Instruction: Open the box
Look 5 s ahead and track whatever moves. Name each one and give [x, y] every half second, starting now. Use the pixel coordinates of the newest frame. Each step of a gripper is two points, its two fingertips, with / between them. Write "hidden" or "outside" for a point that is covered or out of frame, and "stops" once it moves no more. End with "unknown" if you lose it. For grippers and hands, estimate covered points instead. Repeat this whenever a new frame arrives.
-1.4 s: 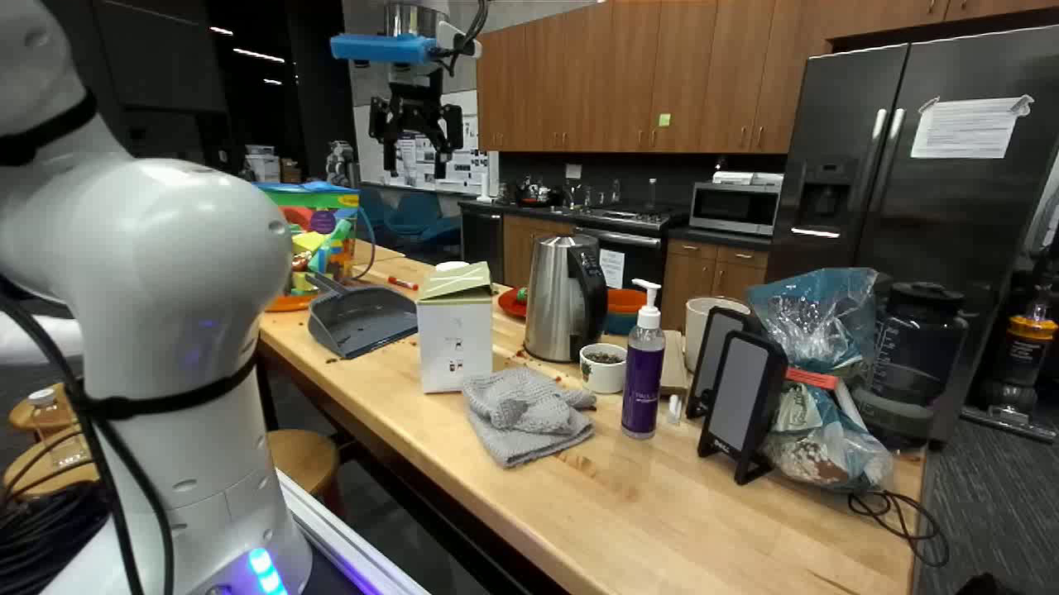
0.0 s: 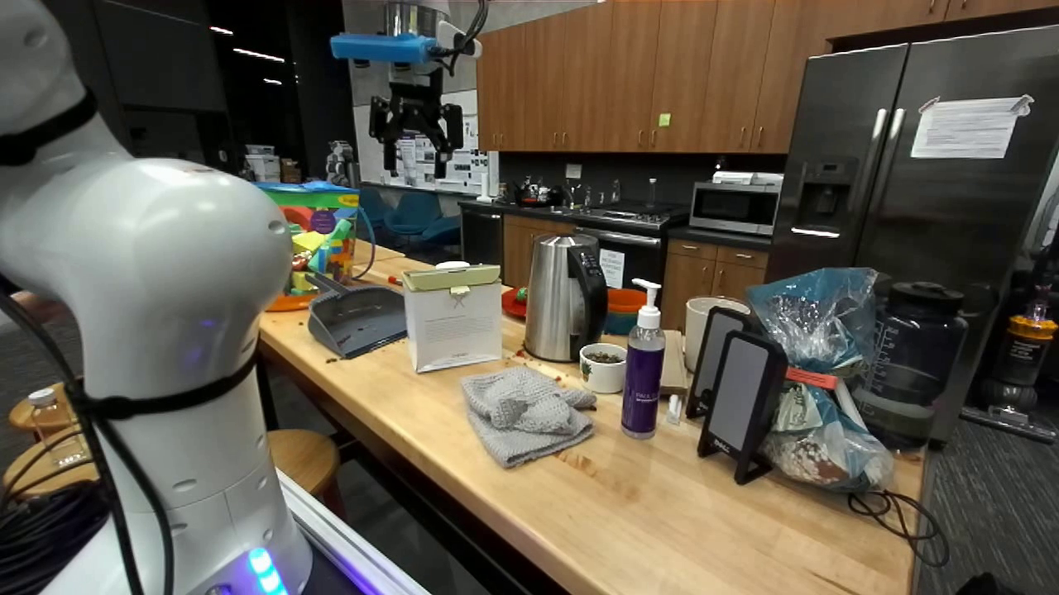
gripper: [439, 180]/[393, 173] [439, 180]/[393, 173] [439, 180]/[393, 173] [439, 180]/[393, 173] [439, 180]/[393, 173] [441, 180]/[393, 173] [451, 203]/[404, 198] [434, 223]/[398, 217] [427, 246]/[404, 238] [441, 266]/[424, 251] [456, 273]/[441, 251]

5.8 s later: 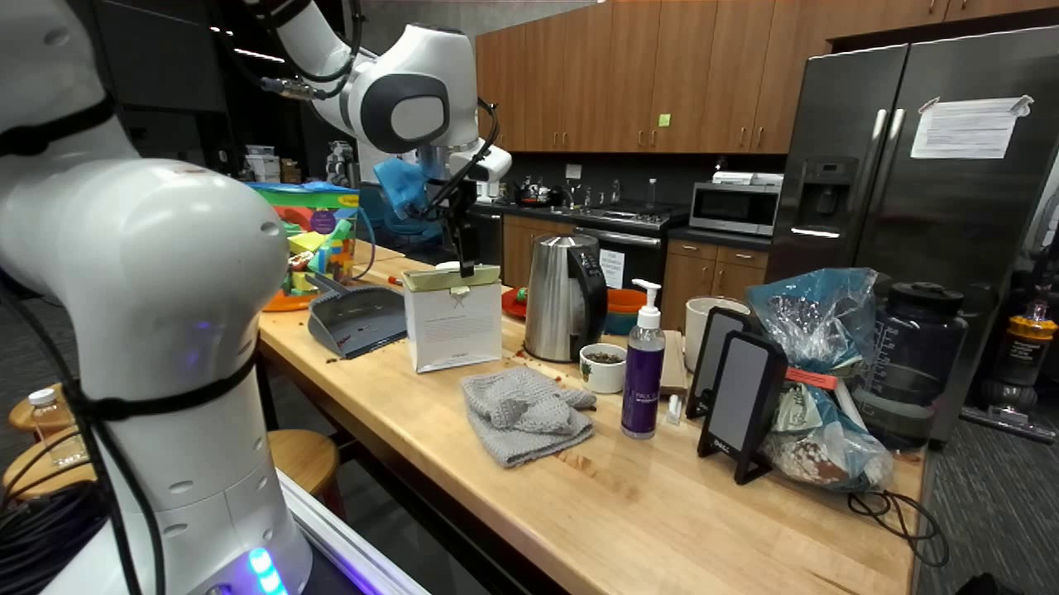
white cardboard box with green lid: [453, 317] [453, 317] [453, 317] [453, 317] [452, 314] [452, 314] [450, 307] [449, 298] stops
gripper: [467, 276]/[450, 250] [469, 287]/[451, 259] [474, 291]/[453, 263] [477, 290]/[454, 261] [474, 274]/[450, 247] [474, 273]/[449, 246] [466, 263]/[438, 238] [453, 237]/[420, 218] [439, 210]/[404, 195] [427, 215]/[393, 199] [426, 226]/[392, 209]

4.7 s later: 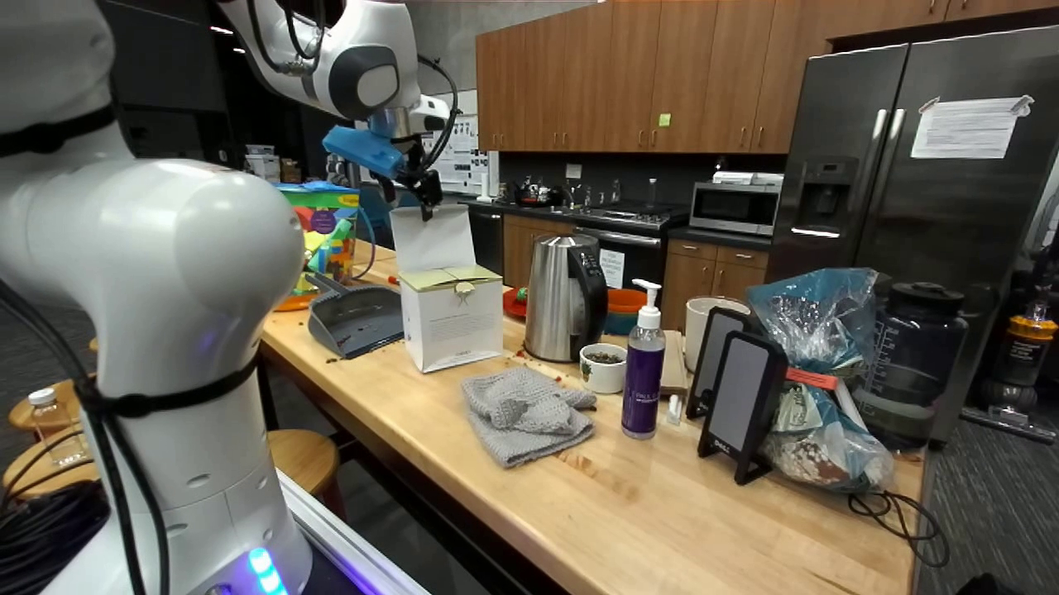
white cardboard box with green lid: [447, 296] [447, 296] [446, 296] [445, 296] [445, 299] [445, 301] [446, 304] [448, 311] stops
gripper: [427, 220]/[393, 204] [426, 226]/[391, 210] [430, 223]/[395, 208] [425, 213]/[390, 198] [430, 223]/[395, 208] [437, 236]/[404, 220] [436, 246]/[403, 229] [432, 258]/[400, 240] [433, 268]/[401, 250] [437, 273]/[406, 256] [438, 277]/[406, 261]

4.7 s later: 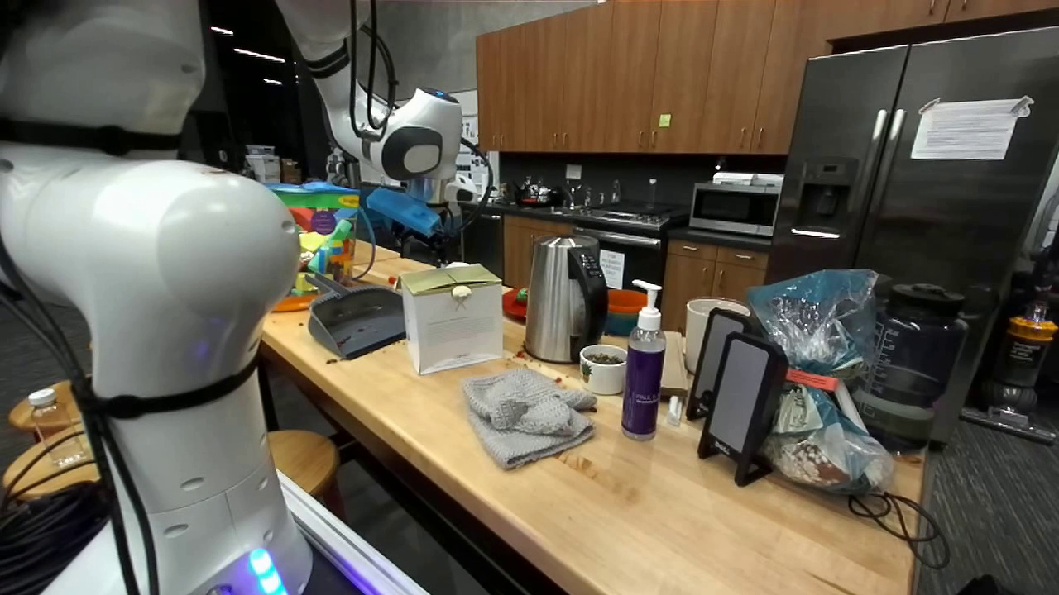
gripper: [438, 275]/[406, 258] [439, 277]/[406, 261] [436, 261]/[401, 248] [433, 237]/[397, 227] [432, 227]/[394, 221] [428, 224]/[383, 228] [428, 225]/[379, 234] [431, 232]/[380, 242] [435, 235]/[383, 245] [439, 238]/[386, 246] [444, 240]/[391, 247]

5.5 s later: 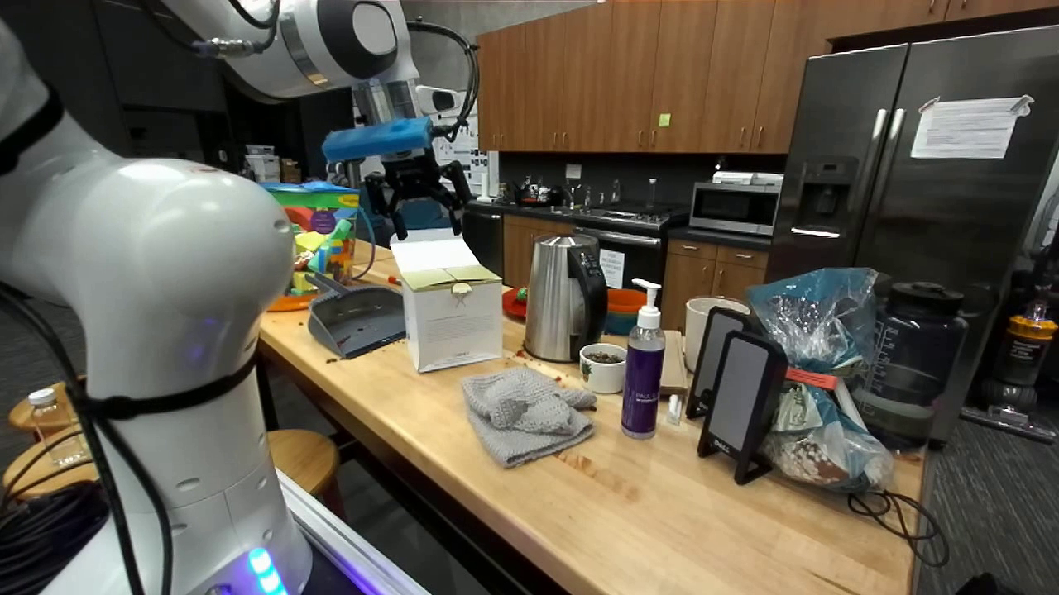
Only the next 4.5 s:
gripper: [457, 235]/[407, 240] [463, 240]/[417, 241] [452, 252]/[412, 246] [450, 253]/[410, 247] [441, 240]/[399, 239] [450, 234]/[407, 240] [456, 236]/[413, 242] [454, 230]/[411, 240] [436, 226]/[393, 239] [433, 225]/[390, 239]

